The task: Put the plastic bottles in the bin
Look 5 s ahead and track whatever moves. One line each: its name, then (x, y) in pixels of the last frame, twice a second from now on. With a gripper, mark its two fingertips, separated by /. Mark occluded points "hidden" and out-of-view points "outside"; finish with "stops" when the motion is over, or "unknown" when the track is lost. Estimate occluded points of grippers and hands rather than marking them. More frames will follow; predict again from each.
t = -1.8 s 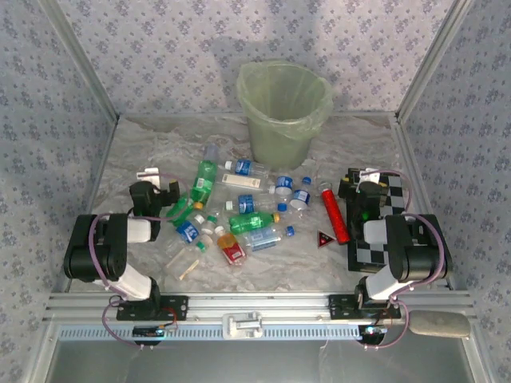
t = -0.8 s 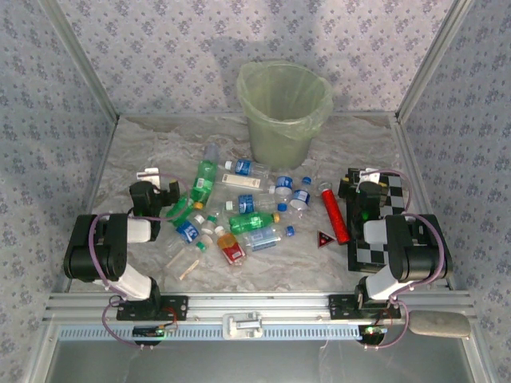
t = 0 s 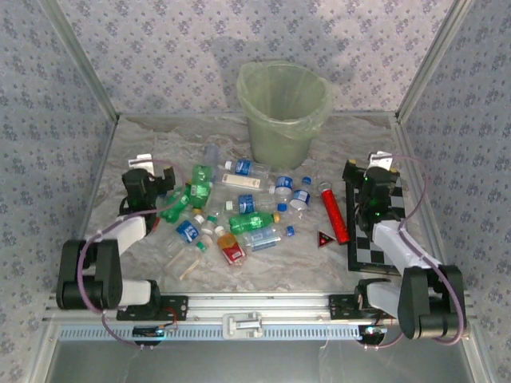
clear bottle with blue cap and blue label: (300, 199) (300, 199) (300, 199) (298, 199) (301, 192) (314, 176) (316, 115) (293, 90) (282, 97) hidden hidden
green bottle with yellow cap: (200, 188) (195, 193) (192, 196) stops
robot's left gripper: (137, 173)/(165, 169) (147, 174)/(172, 164) (175, 182)/(196, 171) (184, 184)/(205, 174) (179, 184)/(202, 173) (175, 186)/(197, 174) (173, 190)/(196, 177) (153, 207)/(174, 191) (148, 211)/(169, 195) (148, 211)/(169, 195) (131, 208)/(155, 191)
robot's right gripper: (355, 162)/(385, 169) (335, 177)/(359, 187) (288, 186)/(309, 192) (295, 191)/(313, 198) (296, 196)/(309, 202) (308, 175)/(320, 180) (314, 107)/(328, 109) (285, 86)/(298, 87) (274, 102)/(293, 105) (276, 81)/(304, 84) (292, 117)/(322, 119)

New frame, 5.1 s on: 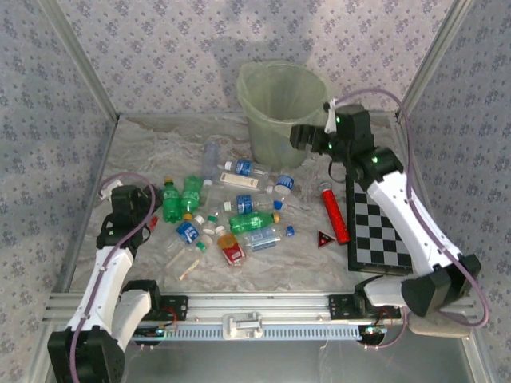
clear bottle with blue cap and red label: (150, 214) (150, 214) (150, 214) (153, 212) (153, 211) (153, 210) (151, 207) (146, 190) (190, 156) (252, 85) (279, 77)
robot's left gripper: (127, 211)/(150, 192) (126, 217)/(147, 197) (133, 218)/(154, 199) (141, 218)/(164, 201) (143, 218)/(160, 206) (142, 220)/(160, 208) (145, 217)/(156, 210) (142, 194)/(152, 187) (185, 160)/(194, 157) (246, 90)/(255, 91) (273, 79)/(282, 81)
robot's right gripper: (296, 131)/(325, 133) (313, 176)/(339, 187) (311, 176)/(336, 188) (310, 178)/(335, 190) (307, 176)/(332, 188) (308, 177)/(333, 189) (309, 177)/(335, 189) (306, 176)/(331, 188) (301, 188)/(325, 198) (294, 190)/(319, 198) (292, 191)/(317, 198)

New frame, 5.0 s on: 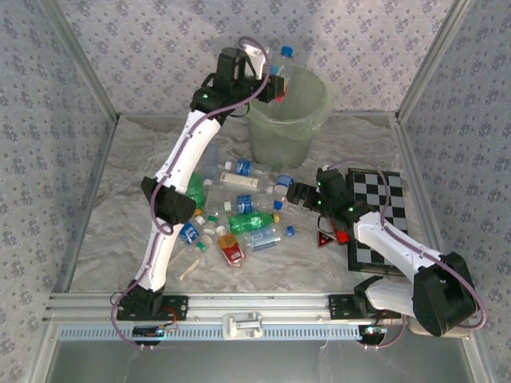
clear bottle with blue cap and red label: (279, 77) (280, 93) hidden hidden hidden hidden hidden hidden hidden hidden hidden
clear bottle with blue cap and blue label: (283, 188) (283, 188) (283, 188) (283, 188) (283, 188) (283, 188) (285, 188) (289, 186) (303, 169) (327, 133) (313, 88)
robot's left gripper: (273, 80)/(282, 82) (271, 96)/(285, 99) (269, 85)/(292, 90) (247, 101)/(272, 111) (196, 147)/(225, 149) (171, 201)/(194, 188) (169, 200)/(192, 185) stops
robot's right gripper: (292, 191)/(317, 198) (292, 191)/(317, 198) (289, 191)/(314, 198) (283, 187)/(307, 194) (278, 181)/(300, 189) (276, 182)/(296, 189) (278, 184)/(294, 190) (279, 185)/(291, 190) (297, 165)/(311, 170) (327, 125)/(342, 129) (303, 78)/(319, 80)

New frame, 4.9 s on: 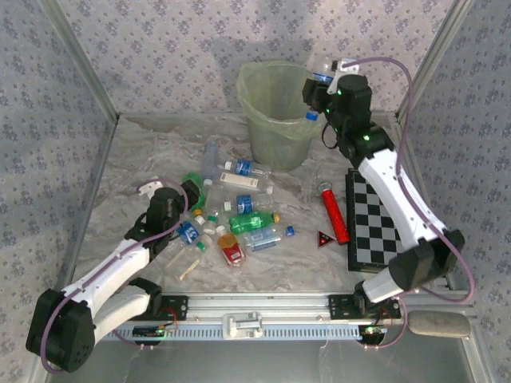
clear bottle with blue cap and blue label: (319, 88) (287, 88) (279, 104) (273, 117) hidden hidden hidden hidden hidden hidden hidden
green bottle with yellow cap: hidden hidden hidden hidden (168, 200) (168, 200) (168, 200) (168, 200) (168, 200) (169, 195) (172, 172)
robot's left gripper: (167, 200)/(189, 184) (162, 204)/(184, 188) (159, 208)/(181, 191) (159, 208)/(180, 192) (151, 209)/(171, 190) (146, 215)/(163, 193) (156, 209)/(172, 188) (161, 214)/(176, 193) (163, 214)/(176, 194) (166, 207)/(175, 194) (164, 199)/(173, 188)
robot's right gripper: (312, 81)/(328, 84) (281, 83)/(296, 85) (272, 95)/(287, 96) (264, 89)/(292, 90) (262, 86)/(292, 84) (275, 121)/(304, 116) (287, 157)/(315, 155) (288, 155)/(316, 156) stops

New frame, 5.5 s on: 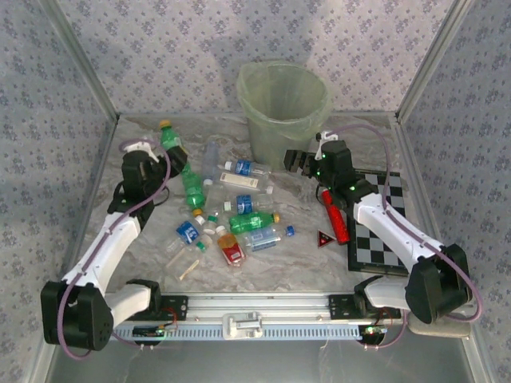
green bottle with yellow cap: (174, 148) (233, 97) (279, 89) hidden hidden hidden hidden hidden hidden hidden hidden
robot's left gripper: (170, 157)/(181, 150) (226, 101)/(238, 101) (278, 89)/(290, 91) (284, 104)/(298, 106) (283, 104)/(303, 107) (269, 101)/(292, 107) (204, 136)/(232, 136) (167, 182)/(194, 174) (174, 196)/(198, 188) (178, 202)/(200, 194) (182, 201)/(197, 196)
robot's right gripper: (290, 153)/(317, 156) (291, 161)/(318, 164) (298, 162)/(324, 167) (305, 162)/(331, 167) (306, 162)/(332, 167) (303, 164)/(329, 170) (295, 167)/(320, 173) (280, 166)/(305, 170) (269, 163)/(294, 167) stops

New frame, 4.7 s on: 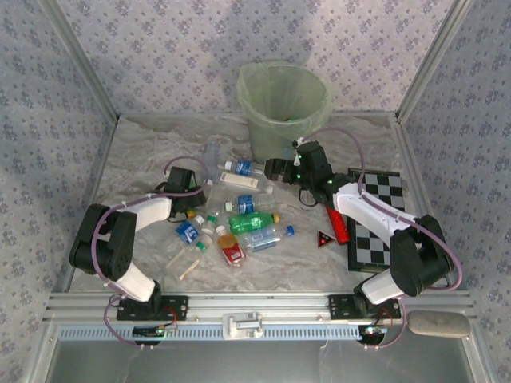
green bottle with yellow cap: (189, 194) (189, 194) (180, 175) (211, 135) (252, 89) (278, 91) (283, 95) hidden hidden hidden hidden
robot's left gripper: (181, 202)/(198, 196) (182, 201)/(197, 195) (173, 182)/(188, 176) (178, 141)/(194, 137) (242, 93)/(258, 96) (274, 92)/(289, 96) (274, 99)/(292, 102) (276, 98)/(298, 104) (237, 118)/(264, 126) (205, 173)/(233, 175) (175, 187)/(202, 181)
robot's right gripper: (269, 166)/(294, 169) (269, 166)/(294, 169) (269, 166)/(294, 169) (275, 169)/(299, 172) (290, 171)/(315, 176) (302, 172)/(326, 178) (304, 172)/(329, 179) (302, 173)/(326, 181) (286, 181)/(309, 191) (275, 205)/(298, 219) (265, 226)/(287, 241)

